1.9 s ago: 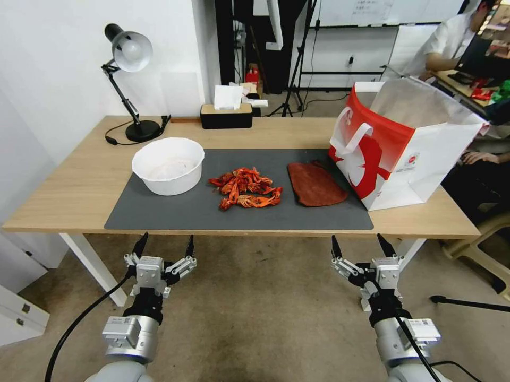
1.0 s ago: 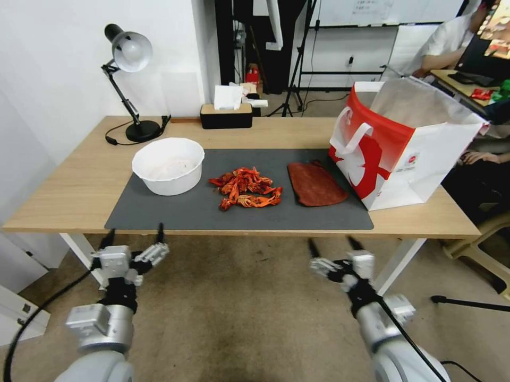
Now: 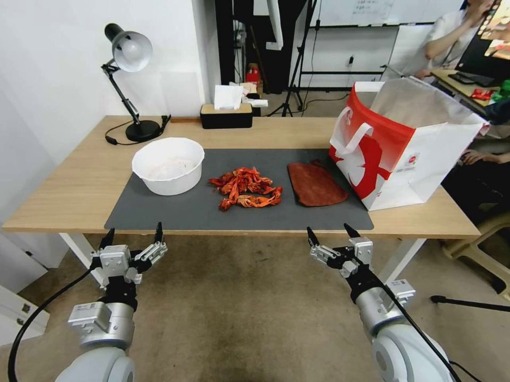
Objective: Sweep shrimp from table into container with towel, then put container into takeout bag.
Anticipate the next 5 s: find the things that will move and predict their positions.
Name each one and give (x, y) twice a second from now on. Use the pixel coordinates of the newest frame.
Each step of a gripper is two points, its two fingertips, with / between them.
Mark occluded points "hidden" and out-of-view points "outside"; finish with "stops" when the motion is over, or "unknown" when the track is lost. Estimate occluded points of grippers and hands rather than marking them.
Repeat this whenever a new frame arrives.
white plastic container: (168, 166) (168, 166) (168, 166) (168, 166) (168, 166) (168, 166) (168, 166) (168, 166) (168, 166) (205, 243) (212, 281)
robot's left gripper: (114, 231)/(159, 225) (118, 179)/(161, 191) (154, 162)/(162, 201) (159, 168)/(153, 201) (159, 169)/(147, 199) (161, 169)/(147, 196) (163, 180)/(155, 192) (156, 190)/(155, 190) (152, 197)/(152, 197) (177, 271)/(177, 271) (180, 323)/(180, 323)
robot's right gripper: (345, 225)/(309, 228) (346, 227)/(311, 231) (339, 233)/(304, 238) (343, 241)/(308, 246) (344, 248)/(309, 251) (344, 251)/(310, 253) (345, 252)/(310, 255) (344, 253)/(309, 256) (343, 254)/(309, 257) (345, 249)/(311, 253) (355, 234)/(318, 238)

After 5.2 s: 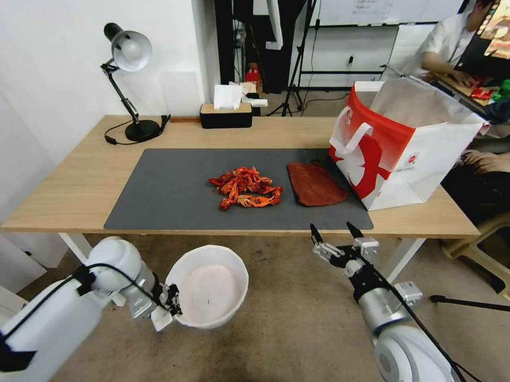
white plastic container: (207, 286) (227, 270) (235, 259) (239, 261) (240, 259) (239, 258) (237, 259) (236, 264) (239, 255) stops
brown towel: (316, 184) (316, 184) (316, 184) (315, 184) (311, 180) (302, 167) (292, 158) (280, 162) (279, 167) (279, 178) (280, 189)
robot's left gripper: (178, 315)/(178, 315) (205, 293)/(205, 293) (211, 279)/(211, 279) (215, 281)/(215, 281) (216, 278)/(216, 278) (218, 278)/(218, 278) (212, 279)/(212, 279) (208, 284)/(208, 284) (212, 271)/(211, 271) stops
robot's right gripper: (351, 227)/(315, 229) (326, 198)/(294, 201) (323, 165)/(293, 166) (330, 173)/(300, 172) (324, 180)/(305, 179) (312, 179)/(308, 179) (291, 147)/(289, 148) (278, 159)/(277, 161) (283, 164)/(281, 165) (279, 179)/(278, 181) (279, 191)/(278, 193)

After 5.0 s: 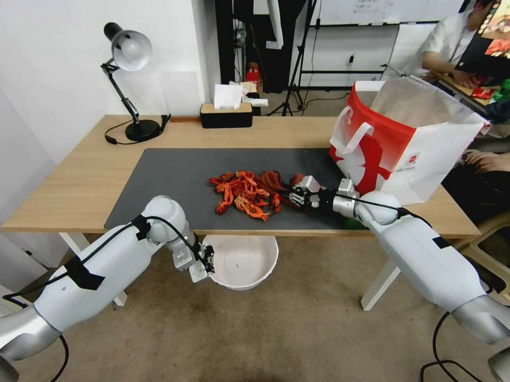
white plastic container: (241, 254) (241, 252) (238, 253) (238, 254) (237, 255) (230, 259) (226, 255) stops
brown towel: (280, 189) (281, 202) (277, 214) (272, 226) (265, 240) (268, 176) (259, 166) (255, 176) (251, 185) (245, 197) (239, 202)
pile of red shrimp: (244, 194) (242, 201) (238, 206) (237, 212) (237, 218) (236, 219) (235, 219) (235, 221) (234, 224) (233, 228) (228, 231)
robot's left gripper: (212, 271)/(212, 271) (213, 270)/(213, 270) (210, 270)/(210, 270) (211, 270)/(211, 271) (209, 272)/(209, 272) (203, 277)/(202, 277) (199, 274)/(199, 274) stops
robot's right gripper: (279, 191)/(278, 193) (281, 203)/(280, 205) (274, 216)/(274, 218) (271, 230)/(271, 233) (262, 238)/(261, 241) (268, 171)/(267, 173) (258, 162)/(257, 163) (249, 176)/(248, 178) (249, 187)/(249, 189) (243, 200)/(243, 202) (239, 205)/(238, 207)

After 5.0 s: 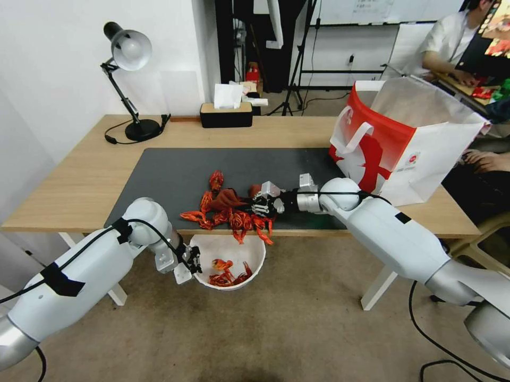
white plastic container: (227, 255) (228, 256) (229, 256) (227, 254) (223, 255) (215, 259) (208, 255) (204, 253) stops
brown towel: (239, 202) (241, 207) (245, 212) (251, 223) (250, 214) (238, 163) (230, 169) (225, 178) (221, 187) (216, 195) (209, 207)
pile of red shrimp: (228, 231) (225, 236) (220, 241) (219, 243) (216, 245) (212, 247) (207, 244) (204, 245) (204, 246) (204, 248) (205, 254)
robot's left gripper: (199, 271)/(199, 271) (199, 271)/(199, 272) (200, 272)/(200, 272) (199, 270)/(199, 270) (196, 273)/(196, 273) (185, 277)/(185, 277) (179, 273)/(179, 273) (176, 270)/(176, 270) stops
robot's right gripper: (239, 205)/(238, 207) (241, 210)/(240, 212) (245, 216)/(244, 218) (250, 229)/(250, 231) (246, 220)/(246, 222) (239, 153)/(238, 155) (229, 165)/(228, 166) (224, 180)/(223, 182) (221, 192)/(221, 194) (215, 200)/(214, 202) (213, 212)/(212, 214)

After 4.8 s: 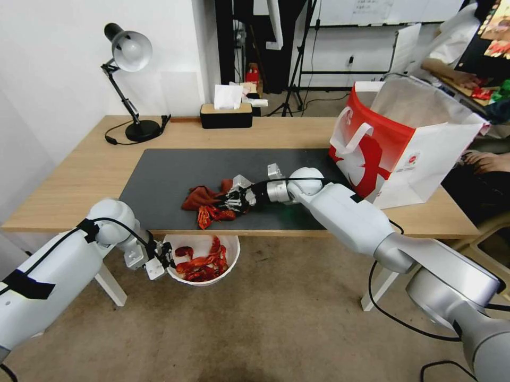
white plastic container: (202, 251) (202, 251) (202, 251) (203, 252) (205, 254) (206, 257) (207, 260) (210, 265) (210, 271) (209, 279) (226, 284)
brown towel: (213, 200) (204, 218) (204, 240) (212, 209) (252, 178) (277, 178) (280, 180) stops
pile of red shrimp: (205, 250) (205, 260) (205, 261) (206, 262) (207, 263) (209, 266) (210, 269) (213, 275) (213, 282) (213, 290) (232, 297)
robot's left gripper: (174, 267)/(174, 267) (174, 267)/(174, 267) (175, 268)/(174, 268) (174, 269)/(174, 269) (177, 271)/(176, 271) (177, 274)/(177, 274) (179, 277)/(179, 277) (183, 284)/(183, 284) (181, 289)/(181, 289) (181, 301)/(180, 301) (197, 307)/(196, 307)
robot's right gripper: (214, 207)/(213, 209) (206, 227)/(206, 229) (201, 246)/(201, 248) (204, 211)/(204, 213) (258, 165)/(256, 165) (289, 168)/(273, 169) (291, 157)/(262, 160) (345, 212)/(310, 218) (366, 263)/(328, 259) (364, 273)/(327, 268) (364, 279)/(327, 274)

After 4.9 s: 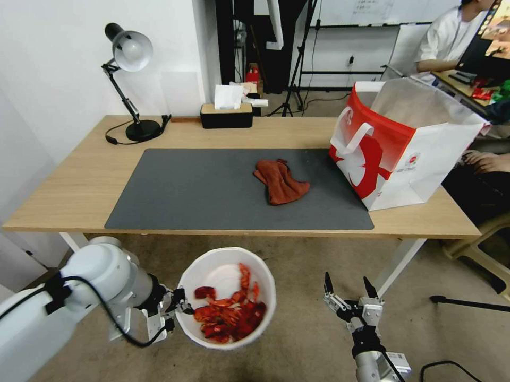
white plastic container: (226, 298) (229, 228) (237, 142) (293, 88) (366, 53) (410, 66) (414, 92) (390, 142) stops
pile of red shrimp: (230, 311) (238, 243) (241, 158) (293, 104) (363, 73) (405, 85) (404, 106) hidden hidden hidden hidden
robot's left gripper: (191, 311)/(191, 311) (198, 249)/(198, 249) (217, 183)/(217, 183) (270, 133)/(269, 133) (338, 104)/(338, 104) (376, 112)/(376, 112) (382, 119)/(376, 126) (393, 94)/(375, 123) (374, 57)/(399, 87) (367, 76)/(410, 72) (298, 98)/(334, 100)
robot's right gripper: (365, 279)/(328, 274) (366, 280)/(329, 276) (360, 277)/(323, 274) (354, 280)/(317, 278) (353, 282)/(316, 280) (354, 287)/(317, 285) (353, 287)/(317, 285) (351, 287)/(315, 285) (346, 287)/(311, 286) (345, 287)/(309, 287) (347, 278)/(310, 277)

